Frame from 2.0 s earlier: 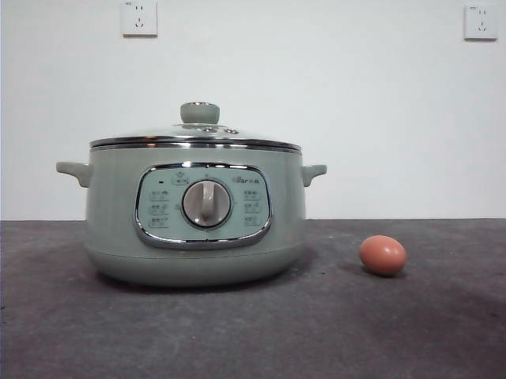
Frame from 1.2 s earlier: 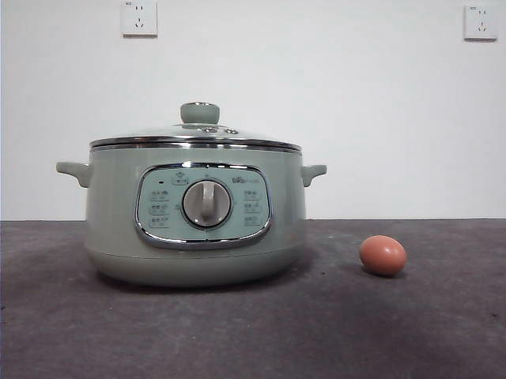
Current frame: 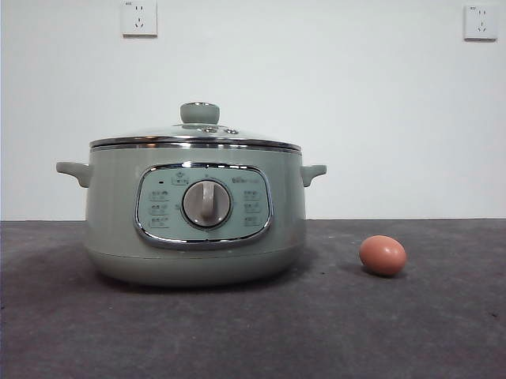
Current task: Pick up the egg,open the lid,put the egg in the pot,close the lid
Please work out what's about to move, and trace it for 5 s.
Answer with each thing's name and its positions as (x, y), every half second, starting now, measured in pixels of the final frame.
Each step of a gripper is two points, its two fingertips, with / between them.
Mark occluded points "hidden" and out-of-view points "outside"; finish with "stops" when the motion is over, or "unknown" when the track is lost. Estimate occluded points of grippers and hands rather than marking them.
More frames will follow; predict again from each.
brown egg: (383, 255) (383, 255) (383, 255) (383, 255) (383, 255) (383, 255) (383, 255) (383, 255) (383, 255) (383, 256) (382, 242)
glass pot lid with green knob: (196, 133) (196, 133) (196, 133) (196, 133) (196, 133) (195, 129) (193, 122) hidden hidden hidden hidden
left black gripper: outside outside outside (177, 118)/(225, 107) (182, 122)/(220, 116) (182, 117)/(216, 114) (179, 106)/(213, 102) outside outside outside outside
right black gripper: outside outside outside outside outside outside outside (375, 153)/(443, 174) (356, 219)/(422, 228) (359, 252)/(407, 253) (367, 242)/(402, 241)

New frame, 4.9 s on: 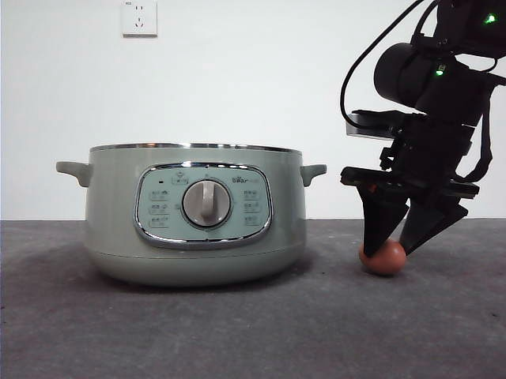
brown egg: (383, 257) (376, 138) (236, 77) hidden hidden hidden hidden hidden hidden hidden hidden
glass pot lid with green knob: hidden hidden hidden hidden hidden hidden (121, 0) (163, 47) (187, 97) (197, 130) (199, 131)
left black gripper: outside outside outside outside outside outside outside (152, 21)/(189, 17) (174, 74)/(211, 73) (185, 118)/(219, 115) (188, 120)/(221, 118)
right black gripper: (368, 257)/(402, 255) (362, 137)/(397, 139) (222, 76)/(251, 85) (187, 182)/(224, 184) (183, 208)/(229, 208) outside outside outside outside outside outside

